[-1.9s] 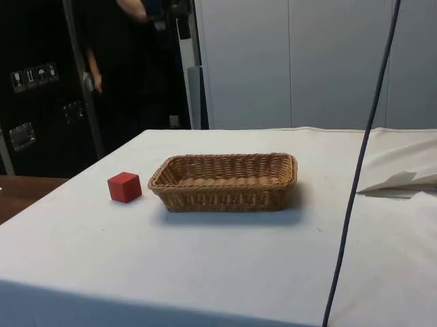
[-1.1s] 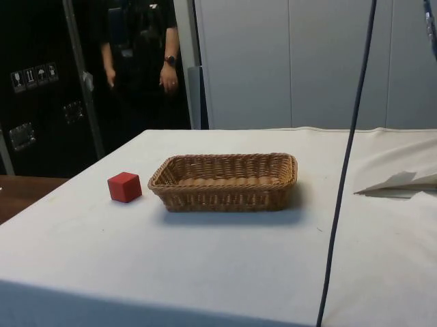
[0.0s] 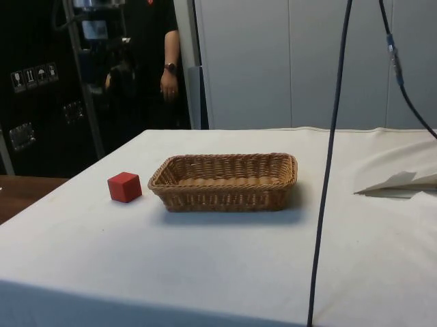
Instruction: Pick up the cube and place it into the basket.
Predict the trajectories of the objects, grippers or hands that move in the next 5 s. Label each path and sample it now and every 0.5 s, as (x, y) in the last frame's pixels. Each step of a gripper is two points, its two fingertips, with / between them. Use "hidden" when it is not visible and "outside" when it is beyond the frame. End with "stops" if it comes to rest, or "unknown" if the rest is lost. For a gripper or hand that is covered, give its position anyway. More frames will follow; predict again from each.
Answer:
red cube: (125, 187) (125, 187) (125, 187) (125, 187) (125, 187) (125, 187) (125, 187) (125, 187) (123, 185) (122, 173) (126, 155)
black two-finger gripper: (102, 108)/(130, 94) (102, 124)/(128, 108) (103, 140)/(129, 123) (105, 156)/(130, 138) (106, 171)/(132, 152) (109, 182)/(135, 162) (110, 190)/(135, 169) (110, 195)/(133, 175) (114, 193)/(129, 177) (113, 182)/(128, 166) (117, 164)/(133, 148)

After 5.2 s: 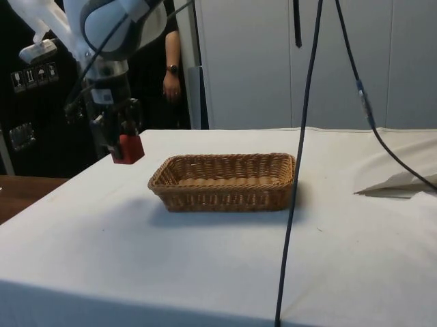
red cube: (127, 149) (143, 137) (160, 131) (177, 129) (193, 130) (204, 134) (214, 142) (218, 153) (219, 166) (219, 173) (219, 174)
black two-finger gripper: (118, 157)/(134, 142) (134, 146)/(149, 131) (151, 139)/(165, 125) (169, 137)/(183, 123) (185, 138)/(198, 123) (198, 142)/(209, 127) (209, 151)/(219, 136) (212, 161)/(222, 146) (213, 174)/(224, 158) (210, 179)/(225, 162) (201, 169)/(222, 153)

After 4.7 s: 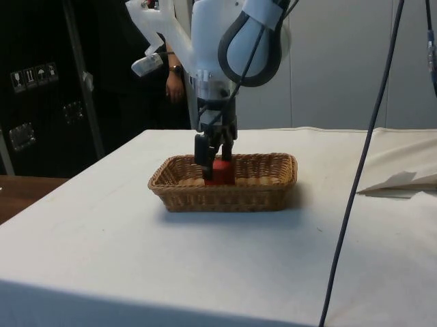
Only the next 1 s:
black two-finger gripper: (208, 178)/(227, 160) (195, 161)/(217, 147) (182, 144)/(208, 133)

